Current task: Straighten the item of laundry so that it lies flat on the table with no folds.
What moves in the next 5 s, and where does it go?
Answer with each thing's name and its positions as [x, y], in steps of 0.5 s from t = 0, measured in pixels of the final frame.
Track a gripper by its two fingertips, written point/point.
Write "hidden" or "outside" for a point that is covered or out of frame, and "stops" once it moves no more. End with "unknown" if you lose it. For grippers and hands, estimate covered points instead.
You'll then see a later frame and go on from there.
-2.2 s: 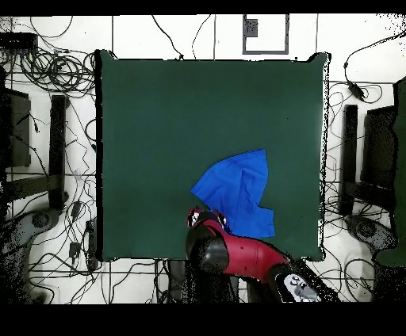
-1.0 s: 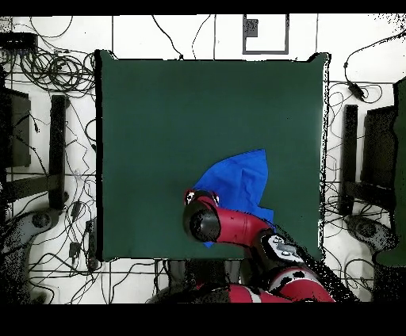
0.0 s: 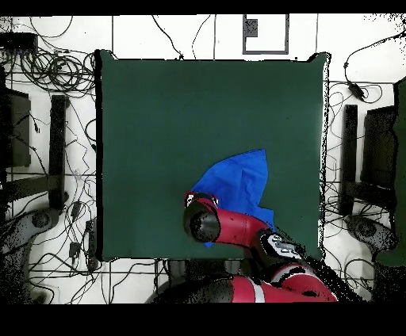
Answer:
gripper: [195, 192]/[207, 194] [197, 188]/[208, 190] [200, 182]/[212, 184] [198, 180]/[210, 182] [192, 180]/[205, 182] [190, 180]/[202, 182] [190, 186]/[201, 188] [188, 190]/[199, 192] [187, 190]/[199, 192] [187, 190]/[199, 191] [193, 189]/[193, 189]

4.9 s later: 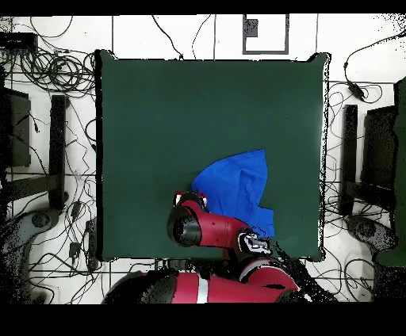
blue T-shirt: [233, 199] [233, 199] [233, 199] [232, 199] [232, 199] [232, 198] [232, 198] [231, 197] [230, 196] [229, 194] [227, 192]
gripper: [192, 189]/[194, 189] [193, 189]/[193, 189] [193, 189]/[193, 189] [192, 188]/[192, 188] [191, 188]/[191, 188] [192, 182]/[192, 182] [193, 175]/[193, 175] [193, 170]/[193, 170] [194, 165]/[194, 165] [193, 158]/[193, 158] [189, 154]/[189, 154]

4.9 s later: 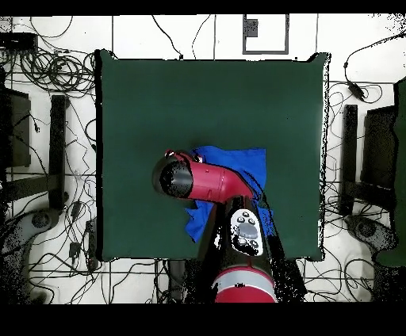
blue T-shirt: [227, 193] [226, 191] [225, 189] [224, 186] [222, 181] [221, 179] stops
gripper: [189, 154]/[189, 154] [190, 152]/[190, 152] [190, 150]/[190, 150] [190, 145]/[190, 145] [191, 137]/[191, 137] [191, 130]/[191, 130] [191, 131]/[191, 131] [190, 131]/[190, 131] [189, 132]/[189, 132] [183, 131]/[196, 133] [183, 130]/[196, 132]

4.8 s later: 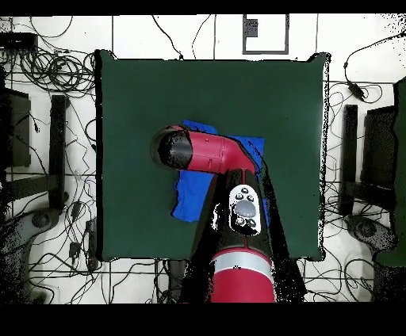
gripper: [183, 130]/[196, 132] [183, 128]/[196, 130] [184, 128]/[197, 130] [191, 137]/[204, 139] [190, 152]/[202, 154] [192, 161]/[204, 164] [194, 171]/[206, 173] [191, 175]/[202, 176] [189, 177]/[201, 178] [181, 185]/[193, 185] [173, 188]/[186, 188]

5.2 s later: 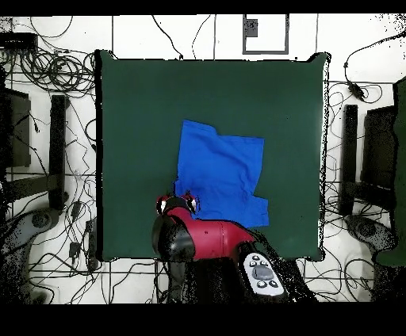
gripper: [173, 191]/[186, 190] [170, 197]/[182, 196] [163, 202]/[175, 201] [160, 211]/[171, 210] [161, 218]/[173, 216] [161, 218]/[173, 216] [165, 217]/[171, 216] [170, 214]/[170, 214] [171, 214]/[171, 214] [181, 204]/[181, 204] [202, 199]/[202, 199]

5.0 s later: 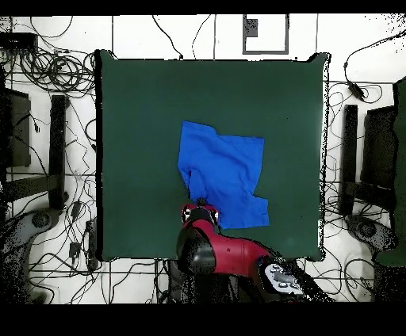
gripper: [202, 199]/[202, 199] [201, 206]/[201, 206] [198, 213]/[198, 213] [206, 215]/[206, 215] [209, 214]/[209, 214] [209, 214]/[210, 214] [208, 214]/[210, 214] [208, 214]/[210, 214] [206, 211]/[210, 211] [206, 204]/[218, 205] [207, 202]/[219, 203]

